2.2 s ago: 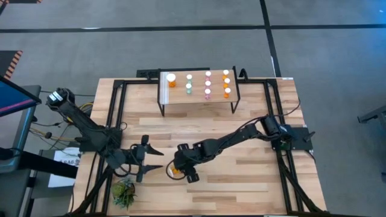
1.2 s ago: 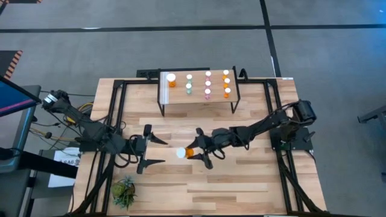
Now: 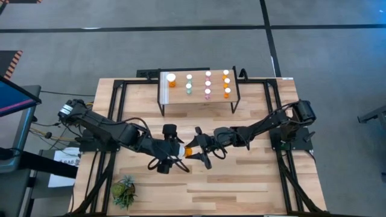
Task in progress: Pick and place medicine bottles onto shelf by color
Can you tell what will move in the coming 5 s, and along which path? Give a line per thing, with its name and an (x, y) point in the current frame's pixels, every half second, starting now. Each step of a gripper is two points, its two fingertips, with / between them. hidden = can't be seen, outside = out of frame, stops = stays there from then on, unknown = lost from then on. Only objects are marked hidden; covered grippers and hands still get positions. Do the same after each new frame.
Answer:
large orange medicine bottle: (185, 151) (185, 151) (185, 151) (182, 145) (175, 125) (172, 104) (172, 94) stops
robot's left gripper: (184, 143)/(181, 158) (182, 144)/(180, 155) (182, 146)/(180, 155) (180, 145)/(178, 155) (171, 120)/(172, 129) (167, 97)/(169, 104) (168, 90)/(171, 97) (167, 87)/(170, 93) (168, 88)/(172, 94) (168, 87)/(172, 95) (166, 82)/(171, 91)
robot's right gripper: (185, 158)/(183, 149) (185, 158)/(183, 149) (185, 158)/(183, 149) (186, 159)/(184, 148) (192, 157)/(190, 145) (193, 158)/(192, 145) (194, 160)/(192, 148) stops

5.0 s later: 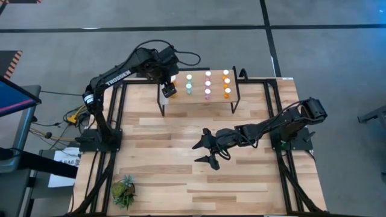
robot's left gripper: (166, 82)/(171, 91) (161, 79)/(164, 89) (144, 102)/(145, 109) (145, 116)/(145, 120) (151, 126)/(151, 128) (150, 132)/(150, 132) (148, 139)/(148, 139) (147, 140)/(147, 140) (145, 141)/(145, 141) (146, 146)/(146, 146) (148, 142)/(148, 142)
robot's right gripper: (194, 161)/(192, 149) (205, 160)/(201, 146) (228, 143)/(225, 128) (237, 136)/(236, 122) (250, 133)/(248, 120) (247, 133)/(246, 124) (244, 137)/(244, 136) (243, 132)/(243, 131) stops

